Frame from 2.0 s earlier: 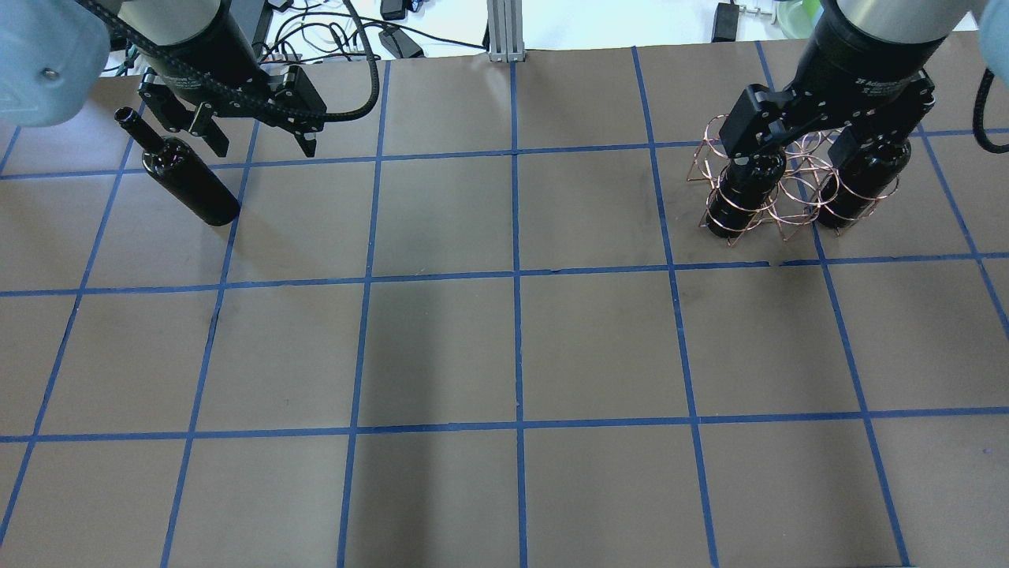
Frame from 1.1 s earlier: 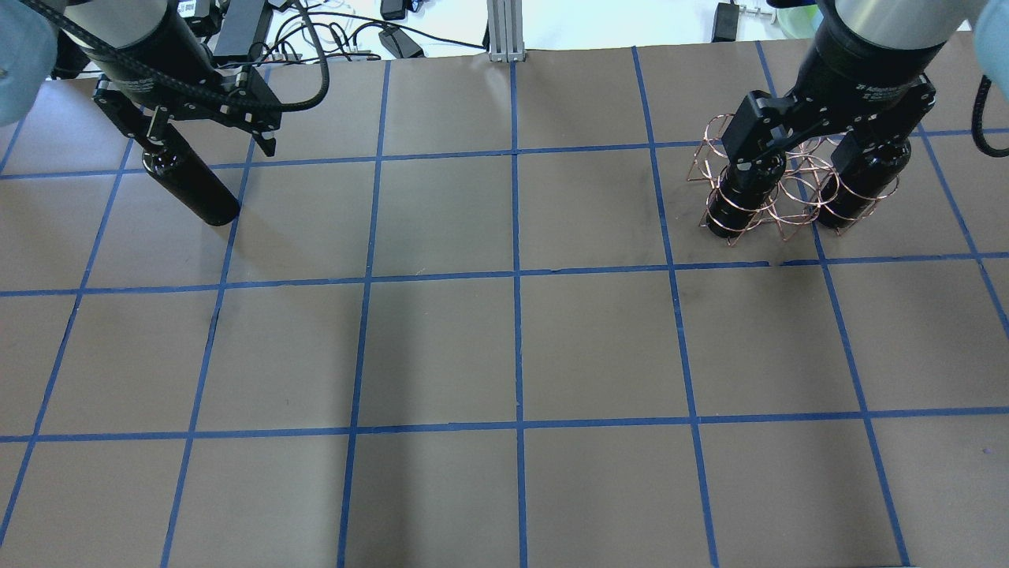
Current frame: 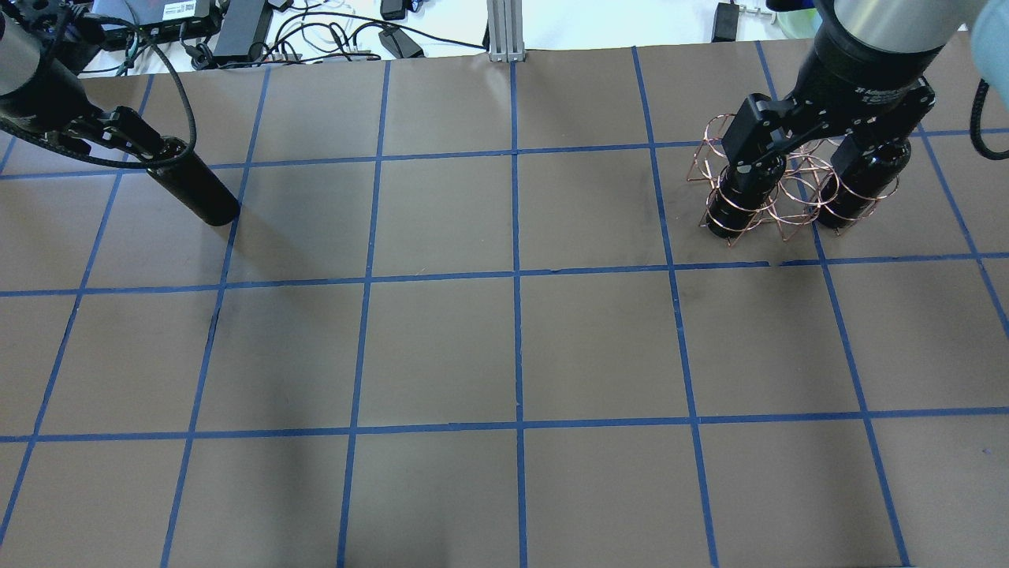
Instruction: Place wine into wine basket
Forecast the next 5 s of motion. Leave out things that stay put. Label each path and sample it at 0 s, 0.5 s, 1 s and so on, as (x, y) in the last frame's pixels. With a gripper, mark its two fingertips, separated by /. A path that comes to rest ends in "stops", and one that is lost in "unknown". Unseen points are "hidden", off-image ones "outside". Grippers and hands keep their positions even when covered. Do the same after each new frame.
dark wine bottle: (183, 172) (183, 172) (183, 172) (183, 172) (183, 172) (183, 172) (183, 172) (188, 170) (227, 164) (337, 200) (412, 229)
robot's left gripper: (86, 153)/(153, 160) (94, 138)/(157, 143) (96, 132)/(156, 136) (97, 121)/(156, 123) (104, 121)/(160, 121) (117, 120)/(156, 121) (123, 119)/(154, 120) (131, 119)/(151, 119) (168, 100)/(190, 99) (291, 136)/(314, 135) (404, 185)/(428, 185)

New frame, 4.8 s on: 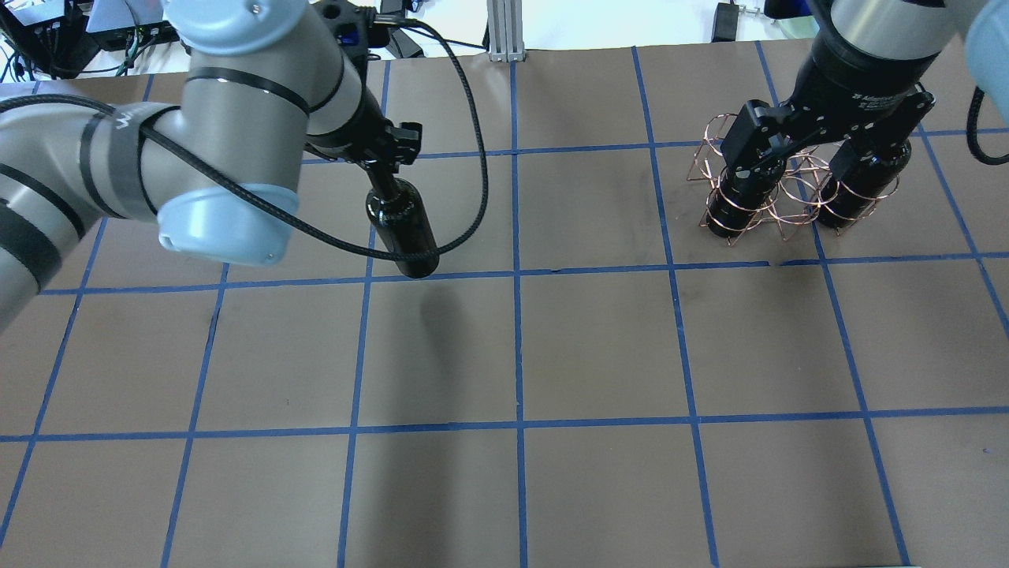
dark wine bottle: (399, 221) (430, 239) (461, 257) (486, 273) (489, 283) (490, 290) stops
robot's left gripper: (365, 162)/(389, 162) (441, 204)/(465, 203) (456, 214)/(480, 210) (461, 225)/(484, 221) (466, 235)/(490, 231) (464, 245)/(488, 241) (464, 247)/(487, 243) (440, 243)/(503, 231) (355, 172)/(429, 160) (258, 144)/(334, 133) (248, 162)/(326, 152)
robot's right gripper: (744, 187)/(832, 174) (746, 188)/(835, 175) (748, 190)/(837, 177) (748, 190)/(836, 176) (747, 189)/(836, 176) (748, 184)/(836, 171) (763, 176)/(854, 160) (765, 171)/(856, 154) (781, 171)/(874, 149) (759, 162)/(852, 143) (633, 184)/(719, 173)

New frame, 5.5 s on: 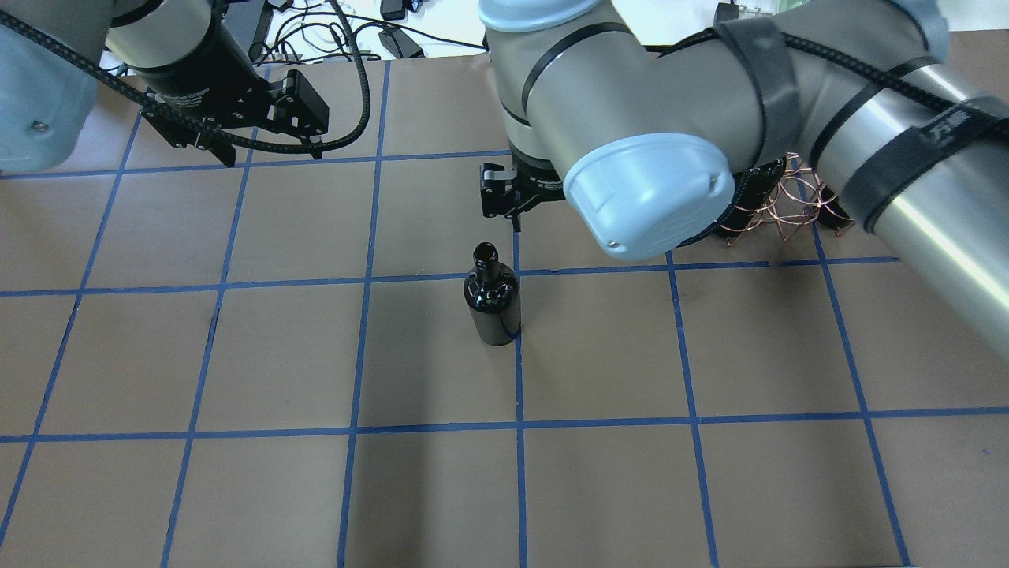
dark wine bottle: (492, 297) (492, 297) (492, 297) (492, 297) (492, 297) (492, 297) (492, 297) (513, 277) (588, 236) (720, 200) (862, 198)
robot's left gripper: (237, 159)/(316, 151) (216, 153)/(300, 146) (207, 160)/(293, 154) (191, 158)/(279, 153) (181, 158)/(270, 153) stops
robot's right gripper: (528, 223)/(607, 217) (472, 243)/(548, 243) (463, 252)/(535, 253) (466, 256)/(529, 257) (470, 261)/(526, 261) (473, 265)/(519, 265) (481, 269)/(506, 269) (492, 261)/(517, 260) (570, 189)/(597, 187) (730, 149)/(761, 144) (881, 146)/(913, 136)

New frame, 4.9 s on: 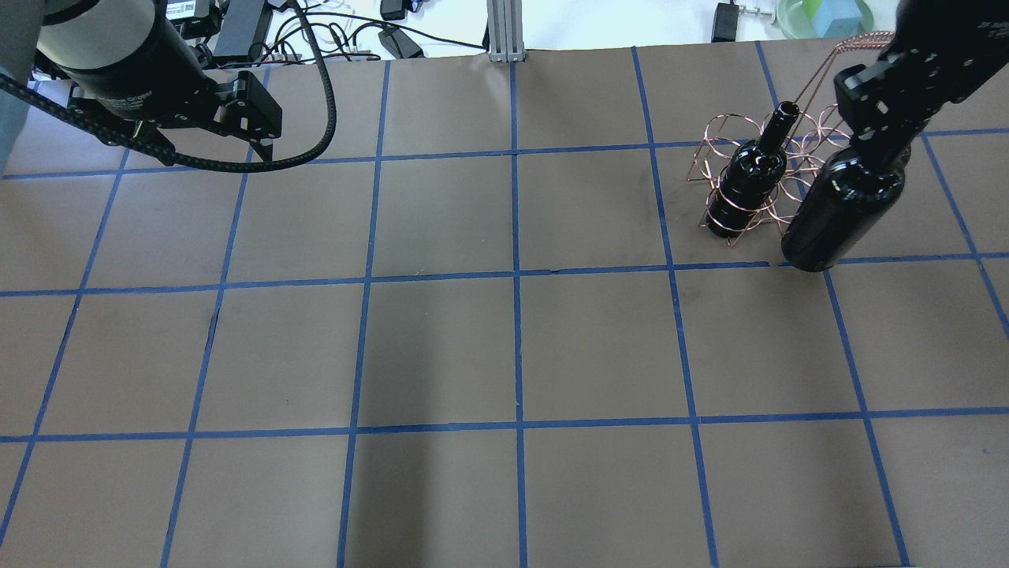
dark wine bottle: (847, 200) (899, 177) (881, 150) (864, 137) (857, 132) (850, 131) (842, 137) (838, 144) (834, 151) (830, 157) (826, 163)
robot's right gripper: (859, 148)/(892, 138) (945, 120)/(976, 108) (917, 93)/(942, 81) (896, 86)/(920, 74) (888, 84)/(911, 72) (882, 82)/(904, 70) (870, 89)/(891, 78) (865, 96)/(886, 85) (859, 105)/(879, 94) (856, 113)/(875, 103) (851, 119)/(869, 108)

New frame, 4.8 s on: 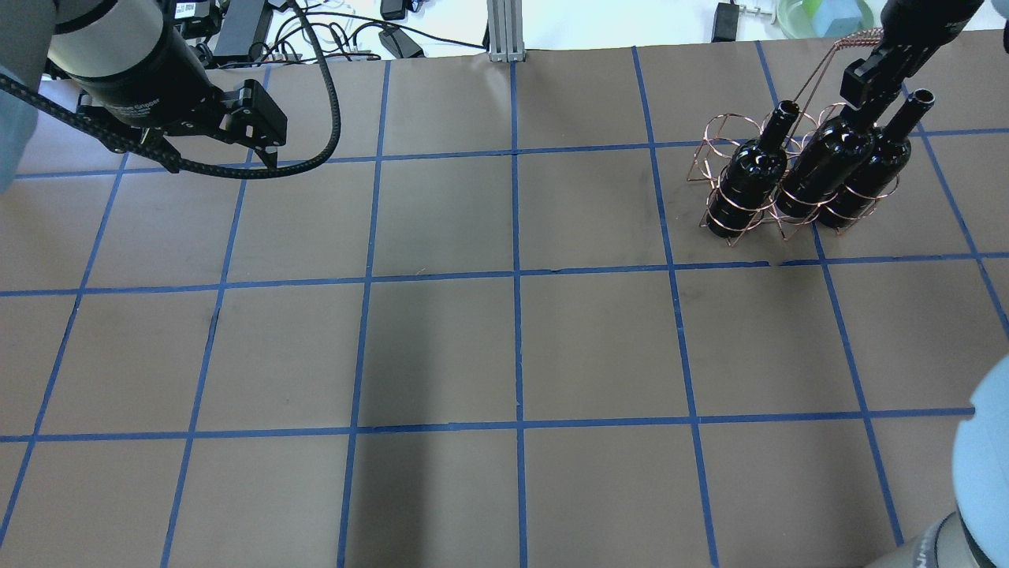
robot's left gripper: (181, 165)/(270, 160) (181, 165)/(270, 160) (181, 166)/(270, 162) (164, 175)/(255, 172) (179, 180)/(268, 175) (175, 181)/(265, 176) (174, 181)/(264, 176) (173, 180)/(263, 175) (176, 182)/(265, 177) (183, 185)/(271, 179) (182, 188)/(270, 182)
robot's right gripper: (854, 116)/(872, 106) (849, 122)/(866, 111) (845, 128)/(862, 117) (843, 131)/(860, 121) (839, 137)/(856, 127) (844, 139)/(861, 129) (853, 126)/(902, 95) (880, 91)/(957, 62) (852, 78)/(947, 71) (735, 101)/(828, 105) (705, 108)/(797, 117)

